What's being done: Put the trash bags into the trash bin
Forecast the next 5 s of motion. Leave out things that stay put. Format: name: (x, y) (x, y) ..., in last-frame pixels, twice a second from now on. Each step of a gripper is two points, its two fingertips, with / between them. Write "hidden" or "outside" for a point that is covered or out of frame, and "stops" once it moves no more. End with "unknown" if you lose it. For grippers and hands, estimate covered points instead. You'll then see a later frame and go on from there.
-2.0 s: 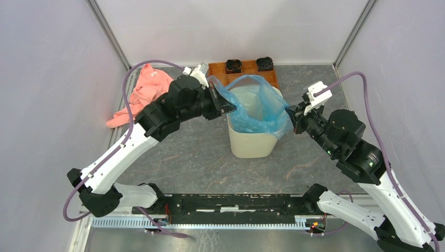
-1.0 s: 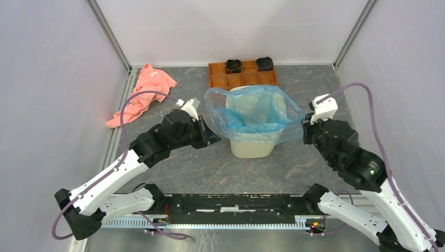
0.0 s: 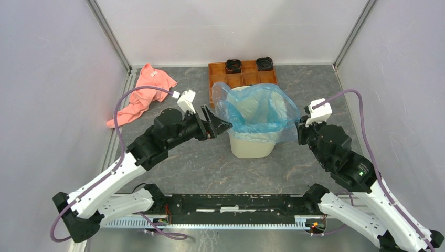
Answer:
robot's left gripper: (219, 126)/(231, 124) (222, 129)/(222, 129) (215, 132)/(215, 132) (195, 132)/(210, 131) (202, 113)/(211, 110) (208, 108)/(214, 107) (219, 103)/(221, 102) (223, 99)/(223, 99) (221, 91)/(221, 91) (220, 100)/(220, 100) (219, 112)/(219, 112)
robot's right gripper: (295, 120)/(297, 120) (298, 122)/(300, 122) (294, 126)/(296, 126) (296, 126)/(314, 119) (272, 108)/(288, 97) (280, 87)/(282, 86) (281, 82)/(283, 81) (281, 80)/(283, 79) (284, 80)/(286, 79) (279, 93)/(284, 91) (280, 103)/(296, 99)

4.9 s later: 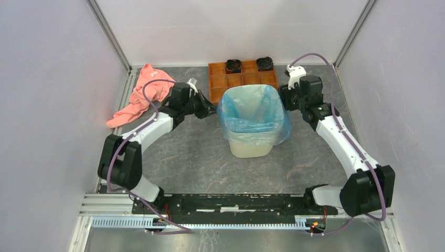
robot's left gripper: (219, 110)/(219, 110) (219, 114)/(219, 114) (217, 117)/(217, 117) (217, 118)/(217, 118) (216, 119)/(216, 119) (215, 127)/(215, 127) stops
robot's right gripper: (279, 101)/(291, 98) (292, 104)/(315, 98) (279, 135)/(295, 126) (275, 134)/(278, 132) (276, 136)/(276, 136) (281, 139)/(281, 139) (299, 130)/(313, 129) (247, 100)/(257, 92) (252, 121)/(252, 120) (255, 139)/(255, 139) (256, 142)/(257, 140)

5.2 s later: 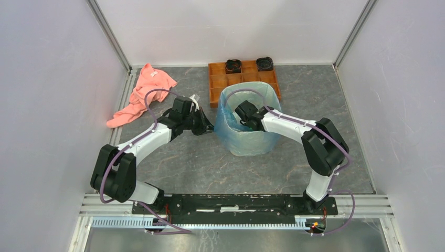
translucent blue trash bag: (248, 118) (249, 118) (251, 120) (250, 121) (251, 116) (261, 111) (310, 102) (334, 102) stops
cream plastic trash bin: (250, 119) (251, 118) (252, 119) (252, 120) (252, 117) (262, 111) (310, 103) (335, 103) stops
robot's left gripper: (216, 130)/(216, 130) (215, 129)/(216, 129) (208, 131)/(218, 128) (170, 117)/(187, 111) (110, 126)/(121, 114) (120, 127)/(133, 116) (134, 122)/(149, 112) (142, 120)/(158, 111) (148, 117)/(164, 108) (135, 93)/(154, 85) (128, 92)/(147, 84)
robot's right gripper: (254, 143)/(256, 141) (251, 133)/(256, 128) (246, 122)/(257, 112) (225, 120)/(237, 98) (194, 153)/(205, 134) (218, 147)/(230, 133) (267, 136)/(284, 127) (279, 128)/(298, 123) (255, 140)/(270, 126) (332, 108)/(361, 93) (315, 111)/(343, 100)

